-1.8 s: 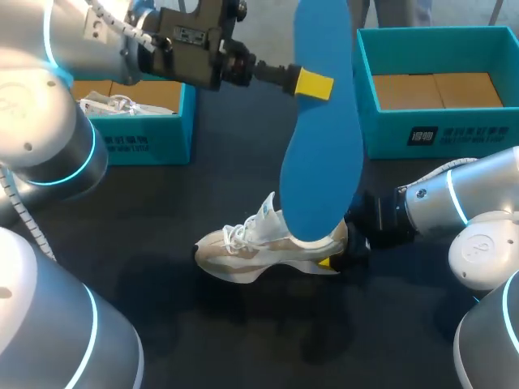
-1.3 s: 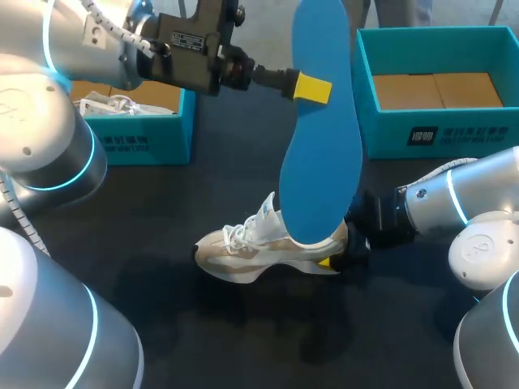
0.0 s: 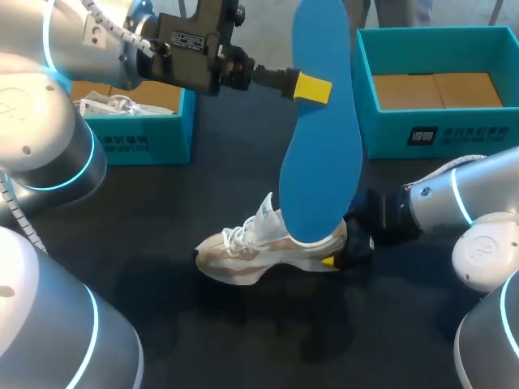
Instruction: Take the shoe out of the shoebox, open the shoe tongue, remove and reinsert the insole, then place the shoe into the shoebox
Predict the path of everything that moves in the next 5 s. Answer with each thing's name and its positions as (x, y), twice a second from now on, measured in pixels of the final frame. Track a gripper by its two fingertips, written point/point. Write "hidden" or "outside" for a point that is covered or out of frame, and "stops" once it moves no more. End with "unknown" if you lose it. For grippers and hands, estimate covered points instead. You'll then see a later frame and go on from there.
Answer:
robot's right gripper: (323, 263)/(325, 227) (331, 259)/(334, 223) (336, 250)/(341, 213) (337, 245)/(342, 207) (334, 239)/(341, 203) (336, 241)/(339, 202) (332, 233)/(332, 193) (326, 230)/(326, 191) (322, 230)/(322, 192) (322, 230)/(321, 192) (316, 232)/(314, 194)

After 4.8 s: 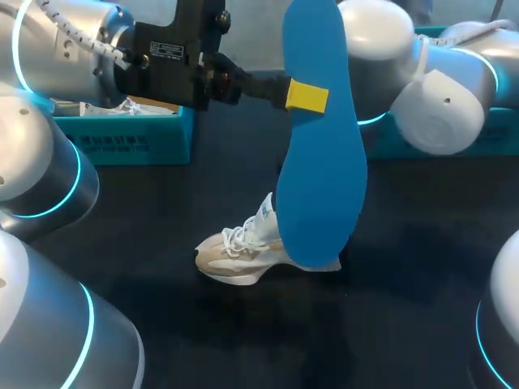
white and beige sneaker: (272, 246) (272, 246) (272, 246) (272, 246) (271, 239) (271, 229) (274, 223) (288, 221) (291, 227) (289, 231) (286, 234)
robot's right gripper: (321, 231)/(320, 193) (304, 231)/(299, 195) (300, 235)/(297, 202) (302, 229)/(301, 218) (304, 228)/(304, 227) (309, 230)/(311, 229) (309, 235)/(310, 234) (314, 242)/(316, 241) (309, 248)/(311, 248) (304, 259)/(306, 259) (289, 253)/(308, 256)

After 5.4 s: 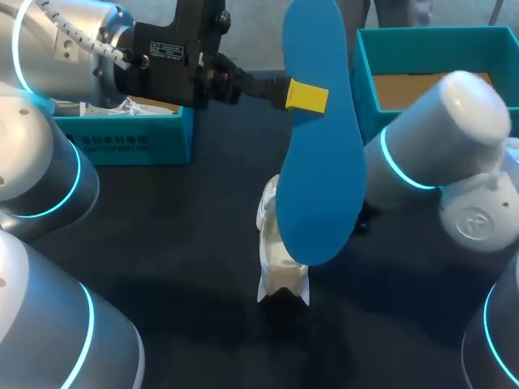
blue and black insole: (320, 138) (320, 138) (320, 138) (320, 138) (320, 138) (320, 138) (319, 136) (314, 125) (307, 110) (302, 114) (287, 118)
robot's left gripper: (327, 101)/(327, 101) (327, 101)/(327, 101) (327, 101)/(327, 101) (327, 101)/(327, 101) (327, 101)/(327, 101) (327, 101)/(327, 101) (327, 101)/(327, 101) (321, 108)/(321, 110) (312, 105)/(312, 108) (307, 113)/(307, 116) (291, 120)/(290, 123)
robot's right gripper: (280, 232)/(319, 243) (287, 227)/(323, 243) (306, 199)/(335, 221) (322, 162)/(340, 192) (348, 135)/(356, 166) (372, 110)/(368, 145) (373, 115)/(368, 149) stops

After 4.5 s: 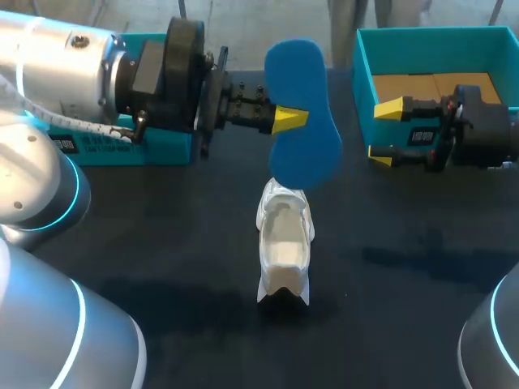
blue and black insole: (302, 114) (287, 118) (282, 119) (285, 116) (292, 115) (309, 130) (323, 134) (337, 137) (346, 142) (338, 156) (332, 164)
robot's left gripper: (307, 113)/(307, 116) (291, 120)/(290, 123) (286, 124)/(285, 127) (288, 113)/(287, 116) (291, 128)/(290, 130) (310, 143)/(309, 145) (338, 143)/(337, 144) (349, 146)/(348, 148) (348, 149)/(342, 162) (328, 132)/(307, 168) (309, 109)/(277, 150)
robot's right gripper: (374, 115)/(369, 150) (374, 115)/(369, 150) (373, 115)/(369, 149) (374, 115)/(369, 150) (374, 113)/(369, 148) (370, 108)/(367, 145) (360, 108)/(359, 136) (355, 112)/(354, 122) (355, 120)/(355, 122) (344, 133)/(345, 135) (336, 141)/(336, 143)

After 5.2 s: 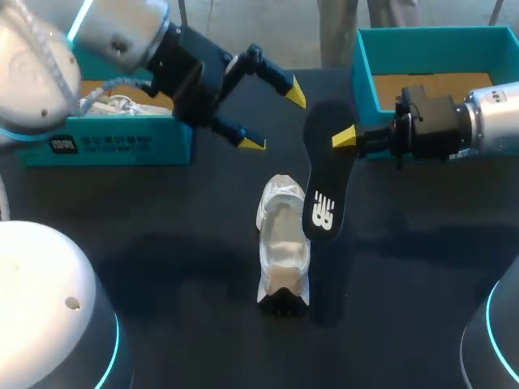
blue and black insole: (329, 168) (322, 177) (319, 179) (316, 182) (313, 184) (315, 181) (316, 178) (319, 175) (325, 172) (329, 169) (328, 169)
robot's left gripper: (303, 105)/(267, 143) (306, 101)/(259, 131) (323, 95)/(268, 116) (326, 83)/(268, 94) (331, 85)/(271, 89) (339, 89)/(279, 93) (341, 76)/(282, 90) (317, 78)/(263, 104) (300, 84)/(254, 117) (295, 96)/(258, 130) (290, 98)/(265, 136)
robot's right gripper: (333, 145)/(333, 146) (326, 151)/(327, 153) (322, 158)/(322, 160) (318, 160)/(318, 161) (316, 159)/(317, 160) (314, 156)/(314, 157) (318, 154)/(318, 155) (324, 149)/(324, 150) (332, 147)/(332, 149) (335, 145)/(335, 146) (337, 142)/(337, 144)

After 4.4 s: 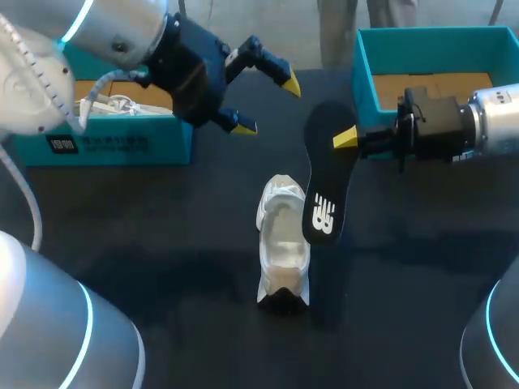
blue and black insole: (329, 169) (328, 169) (328, 169) (327, 169) (327, 170) (327, 169) (309, 172) (296, 171) (291, 169) stops
robot's left gripper: (297, 93)/(257, 127) (292, 98)/(265, 135) (279, 101)/(261, 138) (264, 105)/(252, 140) (263, 107)/(251, 141) (263, 108)/(253, 145) (269, 115)/(263, 150) (279, 121)/(276, 147) (291, 127)/(290, 141) (294, 131)/(294, 138) (293, 131)/(292, 140)
robot's right gripper: (334, 146)/(334, 147) (337, 141)/(337, 143) (334, 141)/(334, 143) (331, 145)/(331, 146) (331, 145)/(331, 147) (331, 144)/(331, 146) (315, 144)/(315, 146) (299, 144)/(299, 146) stops

